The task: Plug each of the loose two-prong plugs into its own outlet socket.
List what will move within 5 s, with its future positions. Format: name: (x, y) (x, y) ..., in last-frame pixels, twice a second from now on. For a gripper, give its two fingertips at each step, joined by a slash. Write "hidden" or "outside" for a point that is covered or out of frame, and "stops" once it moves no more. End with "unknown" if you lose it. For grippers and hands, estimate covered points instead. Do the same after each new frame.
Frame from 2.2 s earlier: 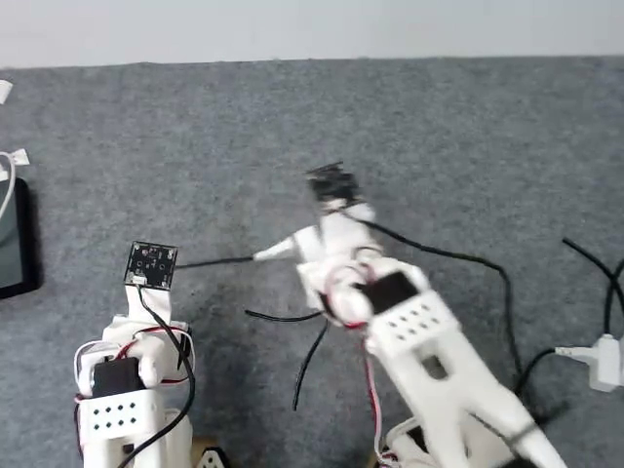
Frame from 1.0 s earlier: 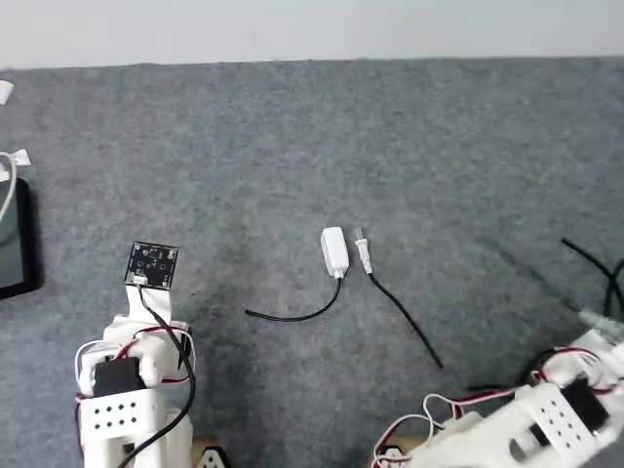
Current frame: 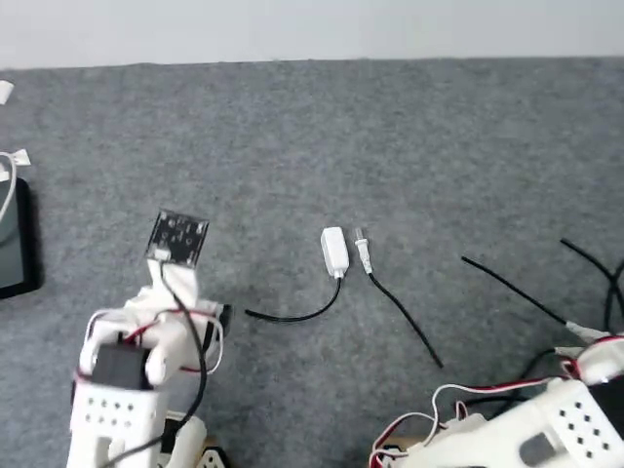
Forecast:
white outlet socket with black cord: (320, 275) (320, 275) (319, 275) (312, 276) (297, 279) (284, 277) (282, 275) hidden (254, 272) (252, 271) (241, 268)
left gripper: (187, 300)/(224, 309) (246, 255)/(289, 265) (314, 240)/(356, 249) (308, 238)/(342, 246) (296, 243)/(326, 249) (282, 240)/(310, 247) (270, 234)/(295, 242) (284, 245)/(310, 260) (275, 242)/(298, 257) (264, 240)/(288, 253) (251, 237)/(276, 247)
right gripper: (618, 370)/(595, 344) (592, 380)/(567, 358) (544, 387)/(518, 377) stops

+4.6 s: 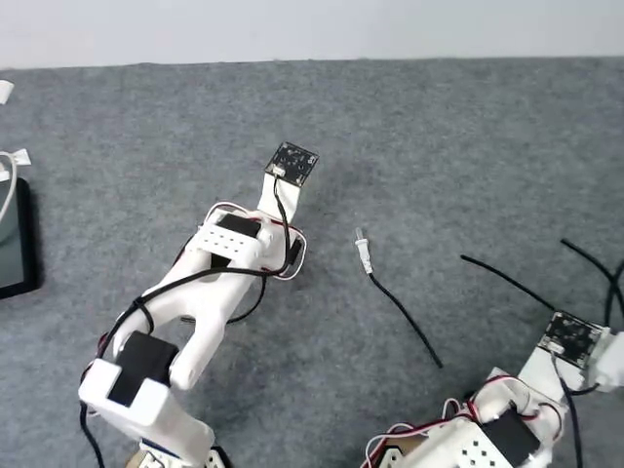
white outlet socket with black cord: (252, 271) (239, 267) (242, 268) (245, 269) (248, 270) hidden hidden (231, 263) (221, 256) hidden hidden
left gripper: (262, 240)/(287, 253) (248, 236)/(273, 246) (246, 232)/(272, 241) (245, 228)/(271, 237) (244, 223)/(270, 233) (263, 250)/(290, 262) (245, 236)/(272, 246) (234, 229)/(261, 237) (226, 228)/(251, 235) (230, 258)/(246, 273) (233, 287)/(248, 308)

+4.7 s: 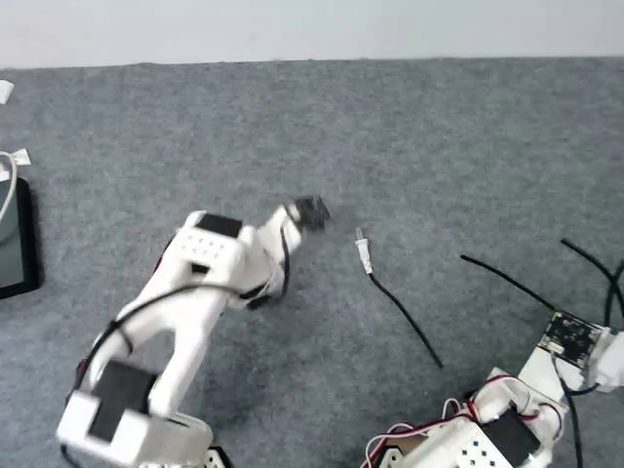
white outlet socket with black cord: hidden hidden hidden (276, 342) (276, 342) (276, 342) (276, 342) (276, 342) (277, 329) (275, 305) (273, 282)
left gripper: (237, 278)/(248, 299) (231, 294)/(249, 314) (225, 309)/(250, 329) (214, 326)/(245, 344) (203, 342)/(239, 373) (202, 343)/(225, 375) (200, 348)/(209, 376) (207, 355)/(211, 369) (219, 331)/(224, 342) (216, 294)/(221, 304) (213, 256)/(218, 265)

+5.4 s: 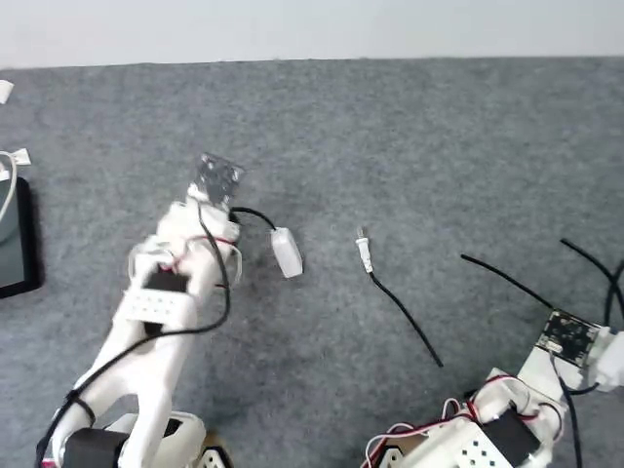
white outlet socket with black cord: (264, 236) (266, 236) (261, 226) (259, 227) (250, 230) (239, 233) (236, 235) (237, 235) (237, 235) (233, 238) (231, 238)
left gripper: (221, 207)/(231, 212) (214, 199)/(251, 204) (177, 173)/(215, 166) (280, 197)/(300, 204) (273, 223)/(295, 230) (255, 237)/(279, 241) (241, 255)/(267, 258) (236, 263)/(265, 264) (240, 244)/(274, 245) (246, 248)/(274, 247) (242, 251)/(270, 249)
right gripper: (540, 385)/(514, 375) (540, 385)/(514, 375) (540, 385)/(514, 375) (540, 385)/(514, 375) (540, 385)/(514, 375) (540, 385)/(514, 375) (540, 385)/(514, 375) (540, 385)/(514, 375) (540, 385)/(514, 375) (540, 385)/(514, 375) (520, 359)/(491, 348)

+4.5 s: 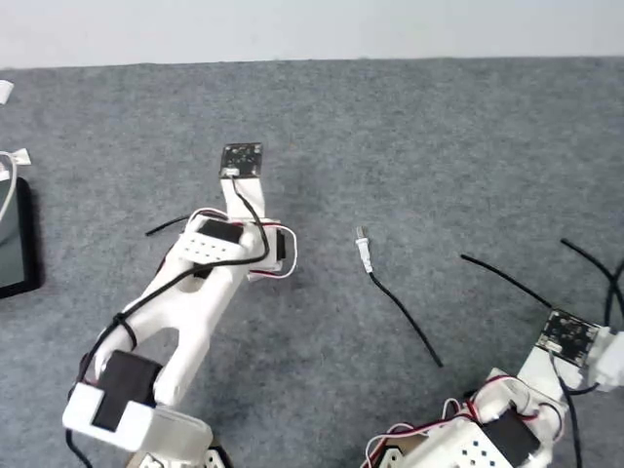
right gripper: (540, 385)/(514, 375) (520, 359)/(491, 348) (500, 333)/(469, 321) (461, 315)/(430, 310) (438, 321)/(411, 324) (431, 332)/(412, 338) (431, 331)/(417, 335) (442, 319)/(426, 321) (454, 304)/(437, 306) (447, 300)/(429, 303) (436, 299)/(417, 303)

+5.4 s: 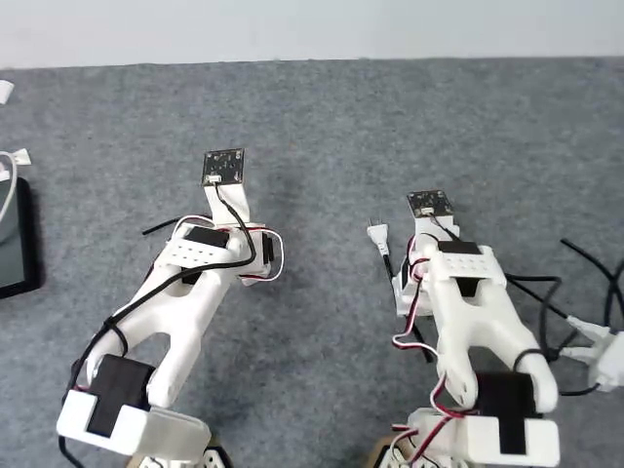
white two-prong plug with black cord: (398, 289) (398, 289) (399, 289) (395, 289) (392, 286) (386, 286) (387, 285) (391, 281) (402, 259) (414, 205) (420, 151)
right gripper: (427, 298)/(408, 302) (422, 305)/(401, 311) (420, 316)/(401, 323) (425, 312)/(408, 321) (441, 287)/(425, 300) (434, 265)/(416, 282) (410, 296)/(397, 311) (411, 299)/(402, 310) (422, 274)/(415, 282) (434, 209)/(426, 215) (437, 153)/(429, 158)

